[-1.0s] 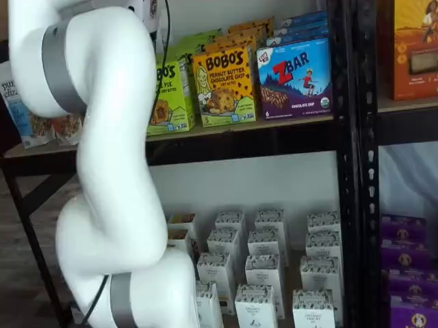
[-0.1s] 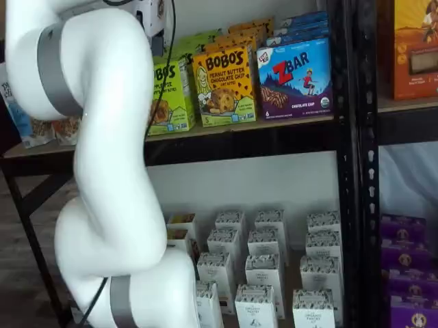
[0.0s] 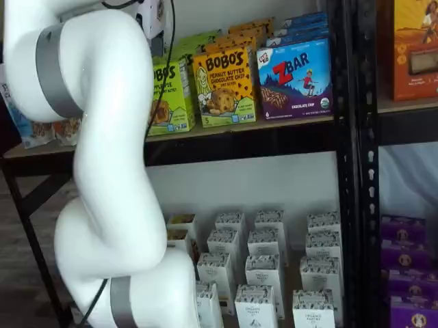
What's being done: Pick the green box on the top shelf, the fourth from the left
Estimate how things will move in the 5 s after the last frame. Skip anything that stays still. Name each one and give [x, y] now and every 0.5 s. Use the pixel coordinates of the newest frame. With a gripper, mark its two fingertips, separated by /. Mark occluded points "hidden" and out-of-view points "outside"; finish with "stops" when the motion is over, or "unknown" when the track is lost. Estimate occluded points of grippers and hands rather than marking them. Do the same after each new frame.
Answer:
white robot gripper with black fingers: [159, 55]/[118, 61] [159, 53]/[118, 59] [162, 51]/[121, 57] [167, 53]/[126, 59] [171, 56]/[129, 62] [173, 59]/[131, 65] [175, 62]/[133, 68] [176, 65]/[134, 71] [177, 67]/[135, 73] stops

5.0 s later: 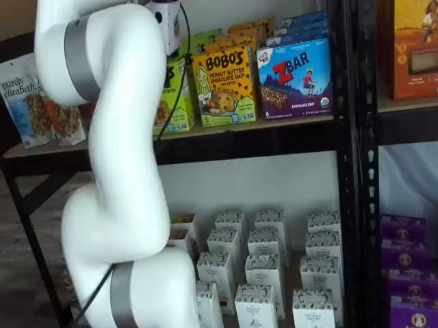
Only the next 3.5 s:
green Bobo's apple pie box: [165, 98] [165, 98] [164, 98] [164, 98] [163, 97] [162, 96] [158, 94] [154, 93]
white robot gripper with black fingers: [175, 67]/[138, 72] [175, 67]/[137, 72] [175, 67]/[137, 72] [174, 67]/[137, 72] [174, 66]/[136, 71] [172, 64]/[134, 70] [167, 61]/[129, 66] [162, 59]/[124, 64]

